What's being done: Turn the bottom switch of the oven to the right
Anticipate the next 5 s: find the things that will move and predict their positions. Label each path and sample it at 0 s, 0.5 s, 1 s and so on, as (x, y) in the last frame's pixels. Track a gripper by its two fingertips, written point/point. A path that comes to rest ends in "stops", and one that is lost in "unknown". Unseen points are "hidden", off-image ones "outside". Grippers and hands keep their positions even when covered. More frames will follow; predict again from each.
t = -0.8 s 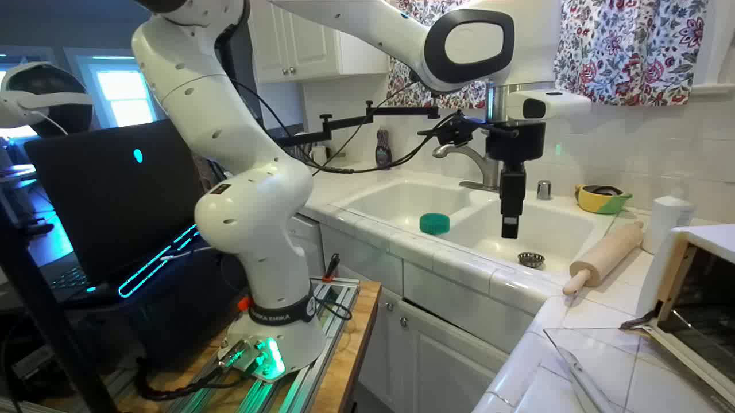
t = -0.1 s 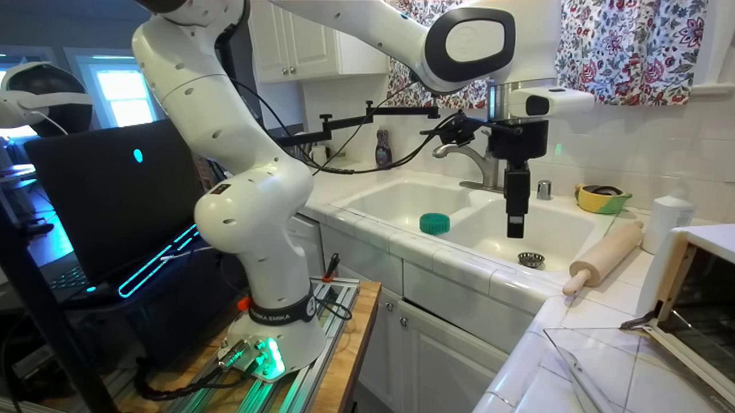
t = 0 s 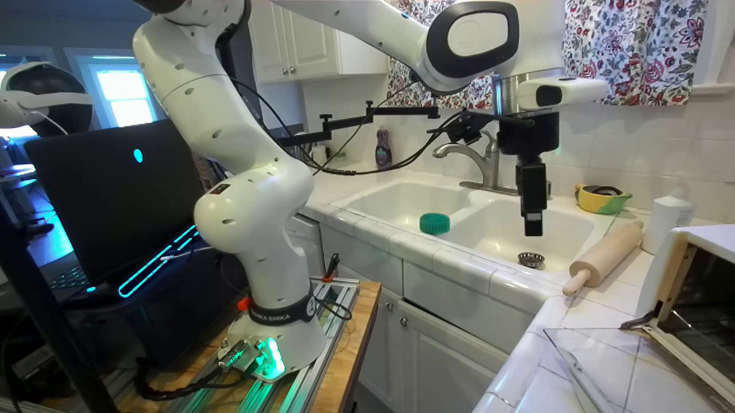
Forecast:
gripper: (533, 235)/(529, 217) (609, 230)/(584, 208) (683, 268)/(620, 232) outside/(720, 265) outside outside outside outside outside outside outside

